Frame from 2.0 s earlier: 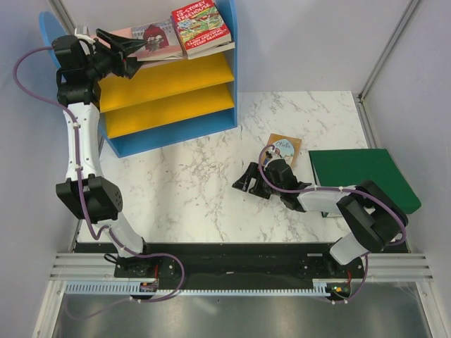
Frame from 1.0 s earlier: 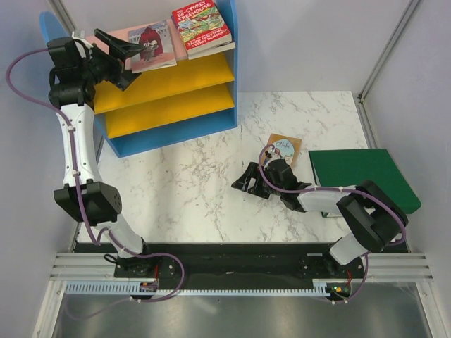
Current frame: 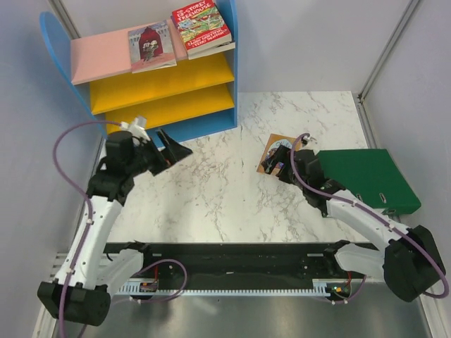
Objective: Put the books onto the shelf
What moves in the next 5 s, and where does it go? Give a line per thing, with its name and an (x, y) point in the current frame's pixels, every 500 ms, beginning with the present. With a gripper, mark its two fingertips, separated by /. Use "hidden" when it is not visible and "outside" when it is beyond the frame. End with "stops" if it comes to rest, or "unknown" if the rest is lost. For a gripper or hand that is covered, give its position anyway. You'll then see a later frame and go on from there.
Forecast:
robot's left gripper: (175, 161)/(190, 150) (218, 181)/(236, 175) (226, 177)/(244, 170) (224, 185)/(241, 179) (234, 177)/(249, 169) (252, 158)/(264, 151) (258, 161)/(272, 154) (232, 190)/(245, 182) (255, 174)/(265, 167) stops
robot's right gripper: (264, 163)/(282, 170) (290, 172)/(300, 180) (286, 172)/(286, 172) (283, 165)/(283, 165) (282, 171)/(291, 179) (279, 159)/(287, 167) (286, 162)/(286, 162) (287, 158)/(287, 158) (284, 167)/(284, 167) stops

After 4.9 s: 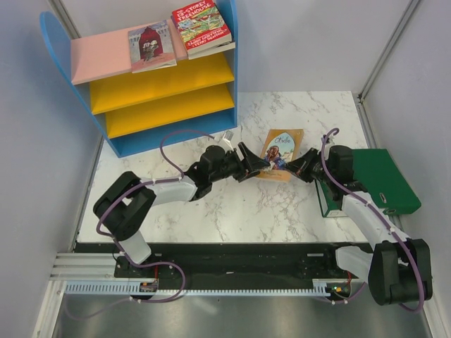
orange Othello book: (280, 155) (279, 151) (279, 150) (270, 147) (222, 82) (174, 15) (161, 12) (152, 18) (154, 28) (155, 40) (155, 44)
robot's left gripper: (260, 171)/(269, 164) (250, 173)/(262, 164) (260, 171)/(264, 168) (260, 162)/(260, 162) (223, 92)/(223, 92) (155, 31)/(155, 31) (136, 29)/(136, 29) (141, 38)/(141, 38) (144, 49)/(144, 49) (145, 60)/(145, 49) (144, 62)/(140, 41)
robot's right gripper: (283, 166)/(283, 166) (284, 163)/(284, 163) (283, 163)/(283, 163) (278, 160)/(288, 168) (278, 177)/(291, 187) (273, 184)/(286, 194) stops

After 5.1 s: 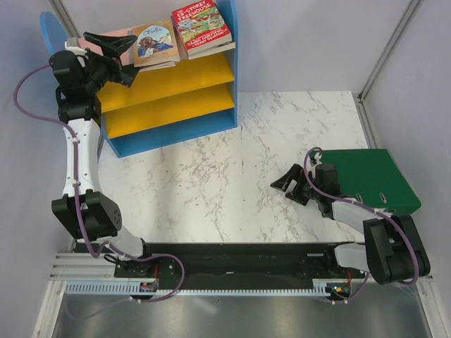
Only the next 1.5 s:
robot's left gripper: (140, 62)/(135, 38) (130, 64)/(126, 38) (130, 88)/(135, 68) (163, 160)/(174, 145)
robot's right gripper: (272, 185)/(285, 194) (272, 185)/(285, 194) (272, 185)/(285, 194) (277, 172)/(295, 178)

